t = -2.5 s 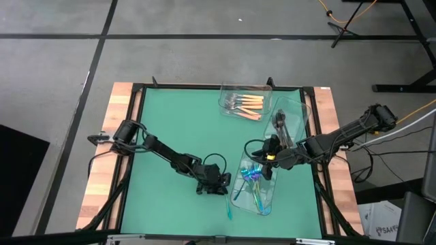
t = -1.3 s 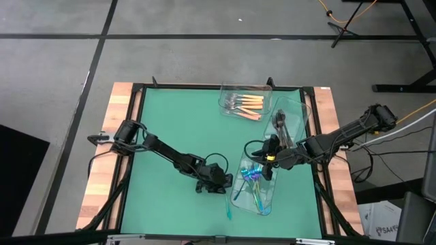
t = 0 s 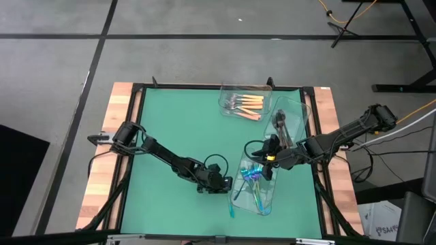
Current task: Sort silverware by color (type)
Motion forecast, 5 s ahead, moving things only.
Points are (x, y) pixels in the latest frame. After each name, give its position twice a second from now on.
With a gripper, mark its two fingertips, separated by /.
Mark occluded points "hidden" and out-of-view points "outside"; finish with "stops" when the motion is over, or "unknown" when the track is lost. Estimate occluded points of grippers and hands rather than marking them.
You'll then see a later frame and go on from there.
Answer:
iridescent rainbow utensil: (228, 195) (228, 195) (228, 195) (229, 196) (229, 197) (230, 197) (229, 197) (225, 208) (238, 191) (253, 176) (255, 181)
robot's left gripper: (226, 192)/(228, 192) (226, 189)/(229, 189) (227, 190)/(231, 190) (229, 189)/(233, 189) (230, 188)/(231, 188) (231, 188)/(231, 188) (230, 190)/(230, 190) (227, 198)/(227, 198) (234, 186)/(234, 186) (253, 163)/(253, 163) (258, 171)/(258, 171)
robot's right gripper: (251, 158)/(252, 155) (251, 158)/(252, 155) (251, 158)/(252, 155) (251, 158)/(252, 155) (251, 158)/(252, 155) (251, 159)/(252, 156) (251, 159)/(252, 156) (253, 159)/(254, 155) (267, 149)/(267, 145) (272, 149)/(272, 145) (268, 158)/(267, 154)

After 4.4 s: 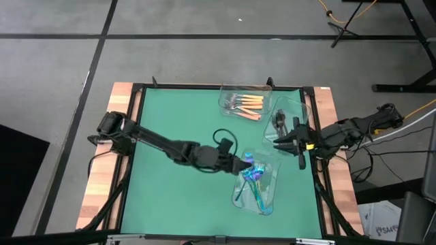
robot's left gripper: (250, 166)/(250, 166) (259, 170)/(259, 170) (252, 172)/(252, 172) (245, 170)/(245, 170) (245, 168)/(247, 170) (246, 167)/(248, 169) (229, 138)/(230, 142) (177, 124)/(177, 128) (164, 131)/(164, 135) (167, 134)/(167, 137) (169, 130)/(170, 134)
robot's right gripper: (274, 147)/(274, 143) (269, 157)/(268, 153) (268, 165)/(266, 161) (268, 166)/(266, 163) (268, 166)/(266, 163) (269, 166)/(268, 162) (274, 162)/(272, 159) (273, 157)/(272, 153) (278, 149)/(277, 145) (287, 144)/(286, 140) (282, 147)/(281, 144)

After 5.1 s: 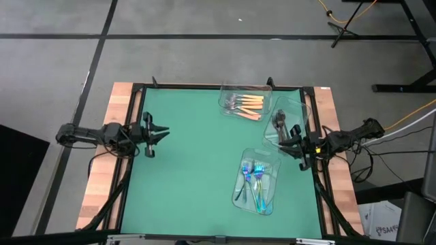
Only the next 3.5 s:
robot's right gripper: (280, 149)/(279, 145) (280, 135)/(280, 132) (274, 133)/(274, 129) stops

